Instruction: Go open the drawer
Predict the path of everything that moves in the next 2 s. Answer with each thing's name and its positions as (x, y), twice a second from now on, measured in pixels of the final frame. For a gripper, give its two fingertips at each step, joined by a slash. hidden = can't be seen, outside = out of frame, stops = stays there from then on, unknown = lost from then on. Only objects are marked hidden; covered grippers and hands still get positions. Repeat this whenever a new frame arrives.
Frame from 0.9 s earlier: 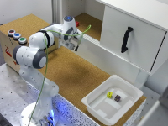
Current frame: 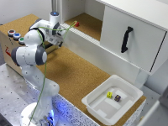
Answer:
gripper: (60, 43)/(52, 39) (55, 44)/(47, 40) (51, 47)/(44, 43) (51, 50)/(45, 44) (51, 51)/(45, 45)

